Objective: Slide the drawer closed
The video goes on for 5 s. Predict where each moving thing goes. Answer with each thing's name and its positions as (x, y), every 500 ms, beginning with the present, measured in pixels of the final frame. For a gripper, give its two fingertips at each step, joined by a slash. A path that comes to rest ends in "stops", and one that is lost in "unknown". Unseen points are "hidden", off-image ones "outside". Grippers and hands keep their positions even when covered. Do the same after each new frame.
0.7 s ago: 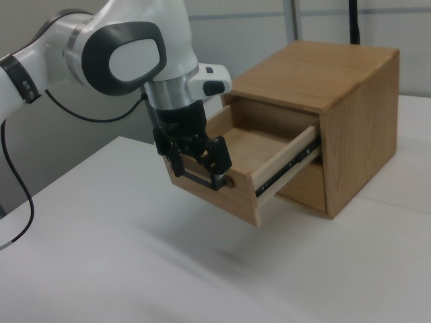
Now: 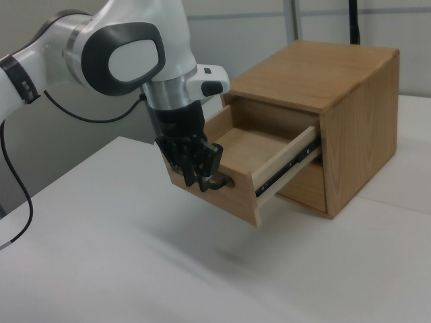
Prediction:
wooden drawer with black handle: (241, 160) (241, 160) (241, 160) (249, 153) (259, 147) (265, 141) (270, 134) (274, 129) stops
gripper: (208, 188)/(193, 183) (190, 187)/(190, 187) (198, 197)/(197, 197) (223, 188)/(222, 188) (239, 178)/(239, 178) (255, 160)/(255, 160) (268, 147)/(267, 147) (277, 141)/(277, 141) (280, 143)/(280, 143) (260, 184)/(250, 181) (235, 187)/(208, 180)

